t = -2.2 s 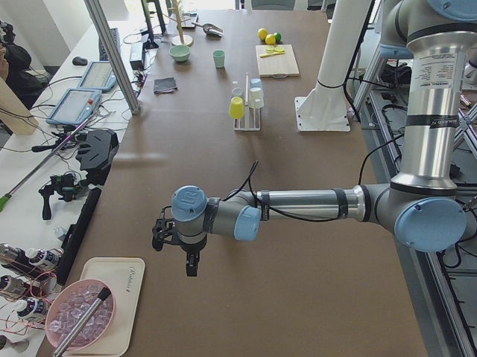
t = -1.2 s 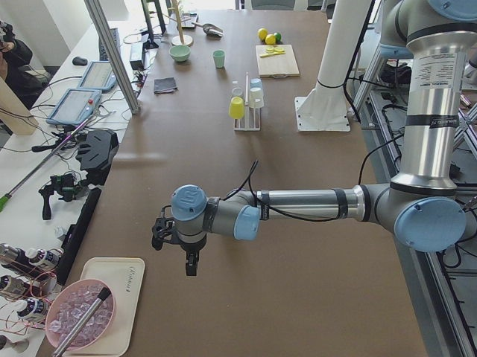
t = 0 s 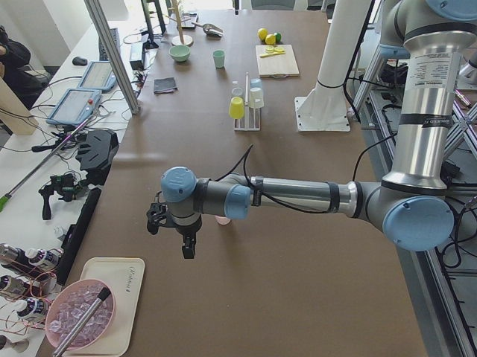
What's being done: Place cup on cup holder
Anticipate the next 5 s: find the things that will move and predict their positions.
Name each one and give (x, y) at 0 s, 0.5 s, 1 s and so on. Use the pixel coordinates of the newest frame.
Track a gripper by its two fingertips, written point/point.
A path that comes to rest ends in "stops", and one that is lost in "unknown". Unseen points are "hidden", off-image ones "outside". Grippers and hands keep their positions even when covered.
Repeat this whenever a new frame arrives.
robot's left gripper: (192, 253)/(194, 228) (186, 223)/(190, 202) (178, 210)/(186, 191) (188, 212)/(196, 194) (196, 218)/(205, 199) (201, 219)/(208, 201) (207, 219)/(214, 200) (214, 221)/(221, 203) (216, 225)/(223, 207) stops
robot's right gripper: (237, 18)/(235, 12) (232, 31)/(227, 24) (228, 43)/(222, 36) (219, 50)/(212, 43) (214, 57)/(205, 50) (214, 63)/(202, 57) (219, 67)/(207, 62) (221, 67)/(209, 63) (223, 67)/(210, 63) stops

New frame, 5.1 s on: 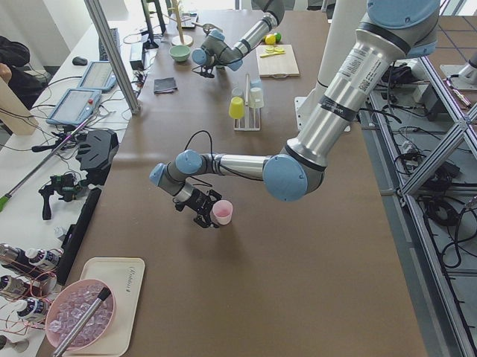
pink cup: (222, 212) (222, 210) (212, 198) (200, 185) (188, 174) (172, 170) (176, 134) (180, 98) (200, 77) (228, 73) (242, 75)
green cup: (219, 59) (219, 59) (219, 59) (219, 58) (219, 57) (217, 53) (214, 46) (211, 39) (214, 35) (221, 35) (224, 35)
robot's left gripper: (219, 227)/(226, 210) (221, 222)/(226, 209) (214, 215)/(220, 202) (196, 195)/(205, 183) (178, 185)/(189, 174) (156, 175)/(169, 167) (156, 135)/(168, 128) (166, 97)/(178, 90) (189, 76)/(201, 69) (222, 73)/(234, 65) (239, 76)/(251, 69)
robot's right gripper: (225, 66)/(213, 63) (227, 65)/(215, 62) (228, 64)/(216, 61) (229, 63)/(216, 61) (227, 62)/(217, 60) (225, 55)/(216, 54) (222, 45)/(213, 42) (219, 43)/(210, 40) (220, 41)/(211, 38) (230, 43)/(224, 40) (230, 44)/(224, 41)

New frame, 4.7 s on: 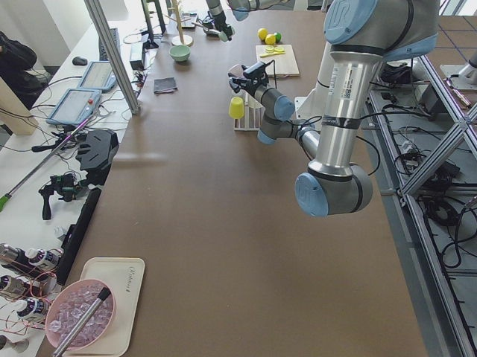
pink cup: (236, 73) (245, 77) (253, 80) (251, 81) (252, 82) (253, 82) (254, 84) (255, 85) (256, 87) (255, 89) (255, 91)
green cup: (224, 35) (224, 35) (224, 35) (222, 31) (223, 29) (224, 28) (227, 37) (231, 48) (234, 59) (234, 56) (233, 54)
robot's left gripper: (229, 74)/(240, 67) (244, 77)/(255, 71) (246, 81)/(256, 76) (245, 82)/(255, 77) (244, 82)/(254, 78) (245, 83)/(255, 78) (247, 85)/(257, 81) (248, 86)/(258, 81) stops
robot's right gripper: (231, 43)/(225, 40) (230, 43)/(223, 41) (231, 44)/(223, 43) (228, 41)/(219, 40) (227, 38)/(216, 38) (224, 31)/(213, 29) (231, 48)/(221, 45) (235, 62)/(223, 58) (238, 65)/(225, 62) (235, 63)/(223, 60) (234, 60)/(222, 57)

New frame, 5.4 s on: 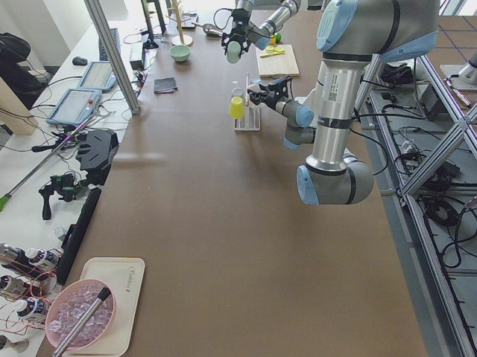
pink cup: (254, 93) (255, 101) (256, 109) hidden hidden hidden (256, 109) stops
green cup: (233, 52) (236, 58) (238, 64) hidden hidden hidden (238, 77) (238, 79) (237, 82) (237, 85) (237, 86)
robot's left gripper: (248, 91)/(257, 86) (246, 94)/(258, 88) (245, 93)/(259, 86) (236, 83)/(250, 76) (216, 68)/(231, 64) (182, 84)/(200, 78) (156, 128)/(175, 118) (153, 155)/(170, 141) (172, 188)/(186, 171) (184, 213)/(197, 195) (188, 235)/(201, 214)
robot's right gripper: (238, 58)/(225, 55) (244, 62)/(231, 60) (243, 71)/(230, 68) (240, 77)/(227, 75) (241, 80)/(228, 78) (243, 83)/(230, 81) (243, 83)/(230, 81) (245, 81)/(229, 79) (246, 81)/(229, 78) (246, 76)/(228, 75) (237, 56)/(221, 58)

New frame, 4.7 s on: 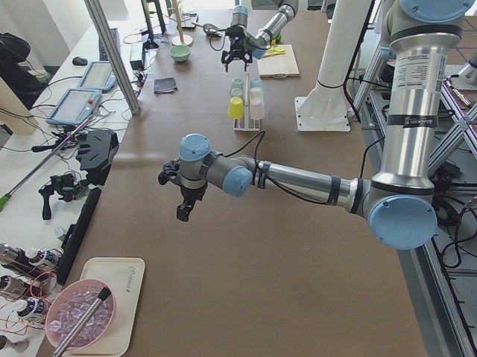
robot's left gripper: (185, 220)/(198, 201) (192, 242)/(205, 219) (211, 258)/(219, 232) (220, 264)/(226, 237) (220, 263)/(226, 236) (218, 270)/(224, 243) (215, 272)/(222, 245) stops
robot's right gripper: (244, 71)/(227, 72) (232, 48)/(219, 50) (225, 34)/(219, 36) (230, 27)/(230, 27) (239, 24)/(241, 21) (245, 17)/(245, 11) (247, 14)/(248, 7) stops

